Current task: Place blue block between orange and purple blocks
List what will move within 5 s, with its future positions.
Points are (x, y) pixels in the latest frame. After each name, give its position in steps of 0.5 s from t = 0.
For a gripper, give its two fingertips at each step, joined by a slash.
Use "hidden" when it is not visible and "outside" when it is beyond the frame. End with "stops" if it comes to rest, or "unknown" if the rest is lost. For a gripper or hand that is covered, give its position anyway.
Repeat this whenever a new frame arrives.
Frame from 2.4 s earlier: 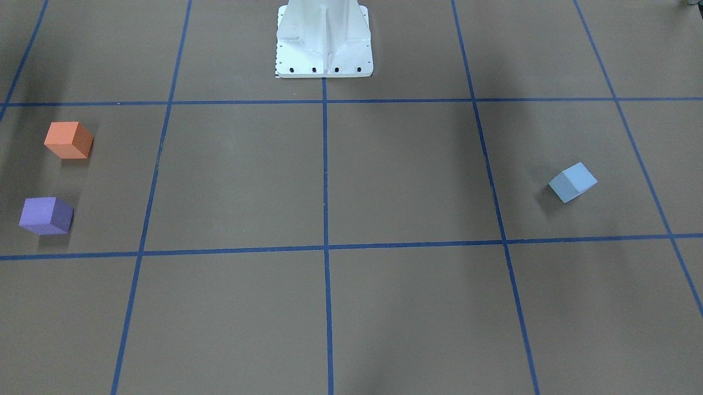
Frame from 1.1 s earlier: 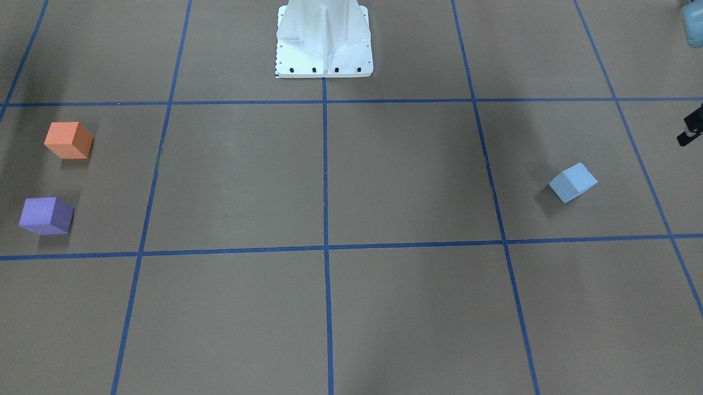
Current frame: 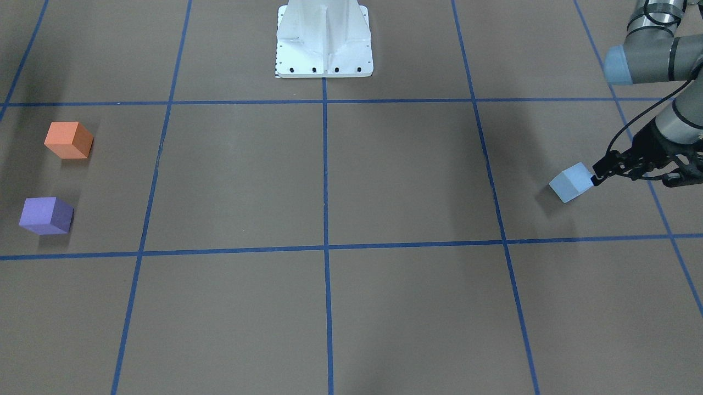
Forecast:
light blue block: (572, 182) (573, 181) (574, 181) (557, 179) (506, 178) (454, 176) (409, 175) (373, 174) (338, 173) (328, 172) (328, 172)
robot's left gripper: (615, 178)/(581, 184) (599, 173)/(566, 181) (589, 173)/(558, 180) (573, 180)/(553, 182) (553, 181)/(533, 180) (489, 184)/(467, 183) (396, 173)/(374, 173) (345, 175)/(323, 176) (341, 171)/(316, 172) (354, 172)/(315, 172) (440, 172)/(398, 167)

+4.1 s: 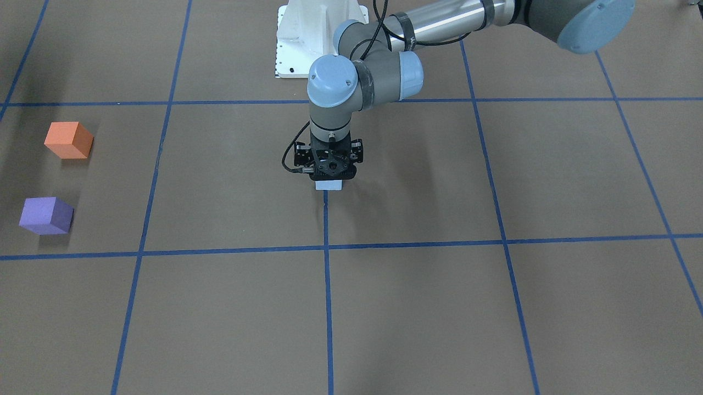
light blue block: (328, 172) (328, 172) (328, 172) (328, 172) (328, 172) (328, 172) (328, 172) (328, 172) (328, 173) (303, 176) (236, 177)
robot's left gripper: (344, 170)/(312, 171) (368, 174)/(328, 173) (474, 172)/(431, 165) (634, 175)/(588, 161) outside outside outside outside outside outside outside
robot's right gripper: outside outside outside (95, 140)/(52, 146) (220, 136)/(180, 139) (308, 144)/(268, 145) (339, 158)/(301, 159) (342, 165)/(305, 165) (340, 172)/(305, 172) (330, 176)/(308, 176) (262, 178)/(237, 178)

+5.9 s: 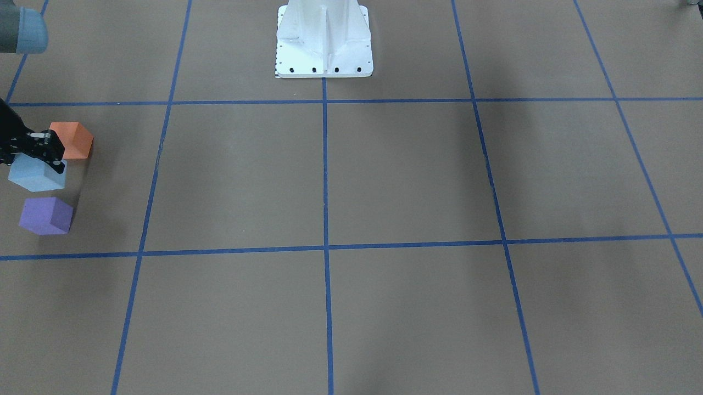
light blue block: (37, 172) (42, 171) (47, 171) (52, 170) (57, 171) stops
robot's right gripper: (65, 171)/(36, 173) (47, 162)/(22, 162) (66, 171)/(42, 170) (74, 173)/(50, 172) (78, 173)/(50, 173) (74, 167)/(34, 170) (7, 161)/outside outside outside stops

